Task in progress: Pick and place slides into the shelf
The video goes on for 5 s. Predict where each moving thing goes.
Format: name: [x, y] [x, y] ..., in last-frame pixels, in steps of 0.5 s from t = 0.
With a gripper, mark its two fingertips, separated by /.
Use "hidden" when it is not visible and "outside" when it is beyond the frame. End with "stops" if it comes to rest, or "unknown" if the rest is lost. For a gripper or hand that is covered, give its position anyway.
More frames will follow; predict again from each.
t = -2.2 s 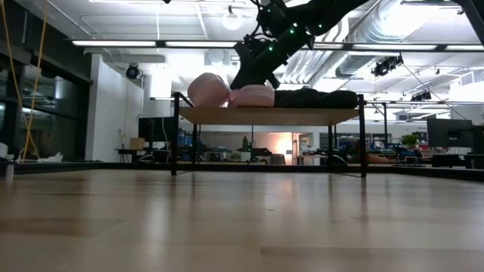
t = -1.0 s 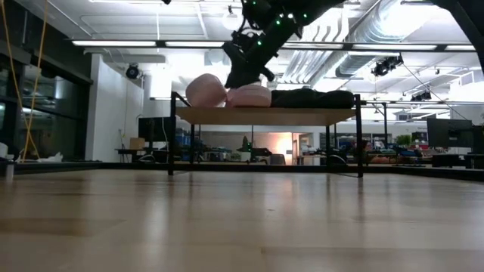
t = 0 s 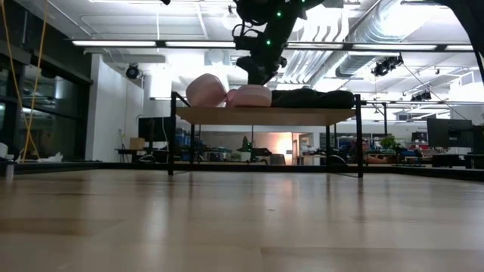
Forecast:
pink slide sandal: [206, 91] [211, 92] [219, 92] stops
pink slide sandal: [250, 97] [254, 96] [262, 95] [261, 95] [260, 93] [262, 92] [262, 92] [261, 93] stops
black slide sandal: [292, 98] [297, 98] [307, 98] stops
black slide sandal: [331, 100] [336, 100] [346, 100] stops
wooden shelf with black metal frame: [265, 125] [269, 125] [278, 125] stops
robot's right gripper: [250, 96]/[253, 94] [256, 97]/[256, 97] [271, 99]/[271, 99] [272, 95]/[272, 95] [274, 95]/[274, 95] [273, 95]/[273, 95] [275, 94]/[275, 94] [268, 96]/[272, 93] [244, 78]/[251, 78] [233, 72]/[238, 75] [229, 90]/[234, 93]

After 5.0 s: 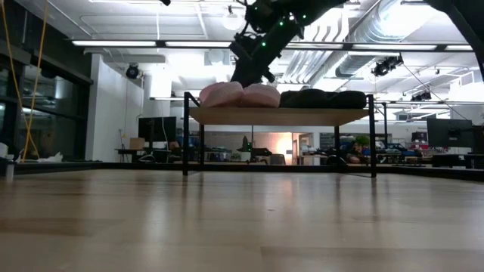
robot's left gripper: outside outside outside outside outside outside outside outside outside outside [103, 10]/[103, 9]
robot's right gripper: [229, 90]/[234, 93] [229, 102]/[234, 104] [235, 72]/[239, 75] [236, 24]/[238, 30] outside outside outside outside outside outside outside

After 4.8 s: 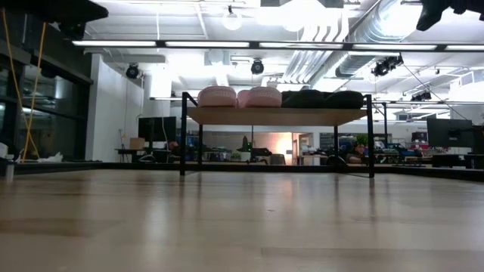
robot's left gripper: [108, 6]/[108, 6] [106, 11]/[105, 11] [109, 16]/[109, 16] [116, 17]/[116, 16] [118, 27]/[118, 26] [120, 46]/[120, 46] [121, 50]/[121, 50] stops
robot's right gripper: outside outside outside outside/[396, 1] [401, 4]/[391, 14] [397, 30]/[388, 38] [397, 51]/[388, 56] stops

